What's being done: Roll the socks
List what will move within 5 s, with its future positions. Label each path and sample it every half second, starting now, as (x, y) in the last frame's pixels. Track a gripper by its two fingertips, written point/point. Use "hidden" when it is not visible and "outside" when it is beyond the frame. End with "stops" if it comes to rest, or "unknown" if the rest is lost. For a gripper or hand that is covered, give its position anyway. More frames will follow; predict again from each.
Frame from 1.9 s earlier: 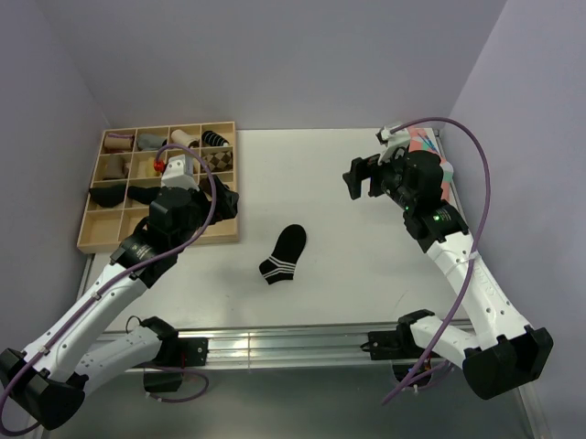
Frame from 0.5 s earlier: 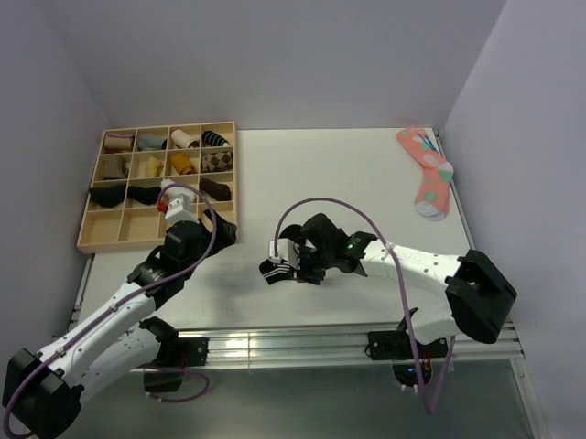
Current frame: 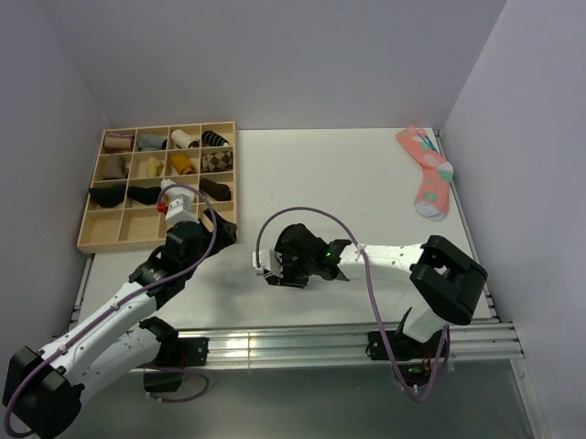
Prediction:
robot's left gripper: (209, 237)/(234, 225) (208, 239)/(232, 227) (210, 240)/(234, 228) (212, 239)/(236, 228) (212, 240)/(236, 228) (216, 243)/(240, 233) (223, 249)/(244, 243) (241, 251)/(258, 252) (264, 261)/(274, 266) (270, 268)/(281, 275) (272, 266)/(285, 274)
robot's right gripper: (282, 285)/(281, 276) (274, 281)/(274, 275) (279, 284)/(279, 278) (282, 282)/(281, 274) (282, 286)/(281, 278) (273, 278)/(273, 278) (272, 270)/(272, 270) (277, 272)/(277, 272) (284, 271)/(284, 271) stops

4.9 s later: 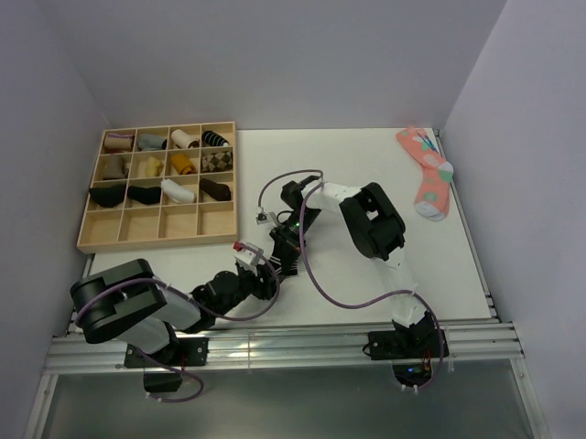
robot's left gripper: (272, 267)/(284, 275) (273, 268)/(286, 275) (272, 269)/(285, 277) (273, 269)/(284, 275) (278, 270)/(280, 271) (281, 272)/(281, 272) (285, 272)/(285, 272) (281, 271)/(281, 271) (280, 266)/(280, 266) (279, 263)/(279, 263) (276, 262)/(276, 262)
robot's right gripper: (284, 272)/(284, 272) (284, 272)/(284, 272) (285, 271)/(285, 271) (285, 269)/(285, 269) (285, 269)/(285, 269) (287, 268)/(288, 267) (294, 260)/(296, 257) (292, 254)/(294, 250) (287, 261)/(290, 256) stops

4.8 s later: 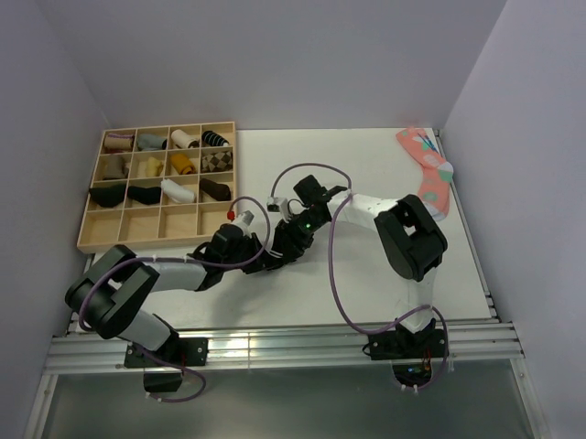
black socks with white stripes: (285, 245) (285, 245) (286, 248) (287, 251) (287, 252) (287, 252) (287, 252) (285, 253) (284, 253) (284, 256) (280, 258)
robot's left gripper: (277, 262)/(277, 262) (277, 262)/(277, 262) (269, 261)/(274, 260) (264, 261)/(275, 264) (273, 266)/(283, 271) (278, 267)/(286, 271) (284, 271)/(284, 271) (284, 273)/(284, 273) (280, 272)/(280, 272) (280, 274)/(280, 274) (270, 279)/(270, 279)
robot's right gripper: (284, 262)/(288, 255) (285, 261)/(287, 257) (286, 262)/(286, 262) (292, 268)/(292, 268) (294, 271)/(294, 271) (294, 271)/(294, 271) (294, 271)/(295, 270) (294, 258)/(300, 252) (304, 257)/(306, 251) (286, 284)/(286, 276) (279, 287)/(278, 279)

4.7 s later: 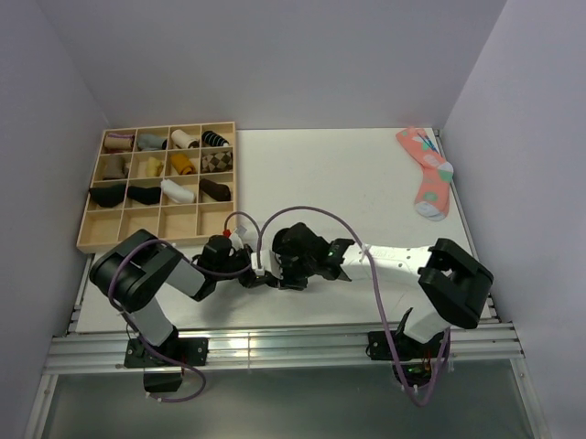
black socks with white stripes: (284, 257) (276, 259) (267, 261) (266, 261) (266, 261) (267, 265) (270, 268) (274, 271) stops
robot's left gripper: (277, 276)/(277, 276) (263, 279)/(263, 279) (262, 280)/(262, 280) (262, 281)/(262, 281) (261, 281)/(261, 281) (251, 283)/(254, 281) (237, 266)/(243, 262) (249, 276)/(258, 276) (260, 277)/(269, 280) (265, 281)/(273, 284) (264, 284)/(272, 287)
robot's right gripper: (279, 287)/(279, 280) (274, 288)/(273, 280) (270, 283)/(269, 277) (268, 282)/(267, 269) (268, 280)/(268, 275) (270, 285)/(270, 285) (272, 286)/(272, 286) (276, 290)/(276, 290) stops

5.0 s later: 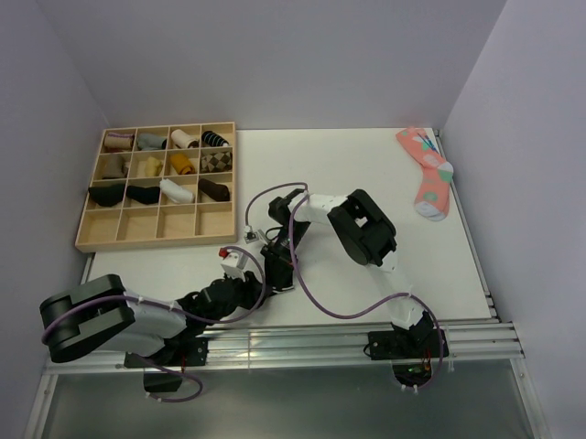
robot's left gripper: (264, 285)/(272, 287) (271, 285)/(271, 285) (270, 286)/(270, 286) (259, 281)/(259, 281) (258, 280)/(258, 280) (262, 282)/(262, 282) (260, 281)/(260, 281) (258, 281)/(258, 280) (246, 271)/(251, 268) (240, 270)/(247, 268) (254, 264)/(262, 265)
robot's right gripper: (278, 289)/(278, 289) (278, 290)/(280, 288) (282, 263)/(285, 257) (281, 270)/(282, 262) (273, 287)/(274, 278) (268, 289)/(269, 281) (266, 288)/(266, 281) (264, 283)/(264, 282) (265, 282)/(265, 282) (268, 277)/(269, 277) (276, 288)/(276, 287)

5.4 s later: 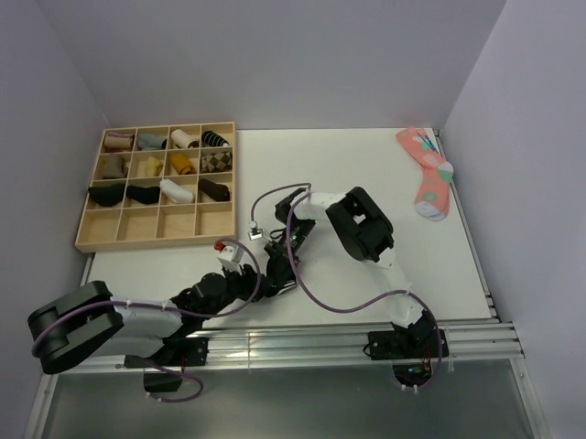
black socks with white stripes: (279, 275) (282, 274) (285, 272) (287, 270) stops
robot's left gripper: (264, 275)/(273, 278) (269, 280)/(277, 283) (275, 283)/(276, 284) (281, 280)/(281, 280) (282, 280)/(282, 280) (283, 280)/(283, 280) (284, 279)/(284, 279) (294, 284)/(294, 284) (290, 282)/(290, 282) (282, 282)/(282, 282) (283, 280)/(283, 280)
robot's right gripper: (278, 288)/(278, 288) (279, 284)/(279, 284) (280, 284)/(280, 284) (279, 273)/(282, 271) (288, 243)/(292, 241) (292, 247)/(298, 244) (288, 256)/(290, 255) (288, 253)/(288, 253) (283, 249)/(284, 249) (290, 236)/(299, 234) (310, 239)/(315, 234)

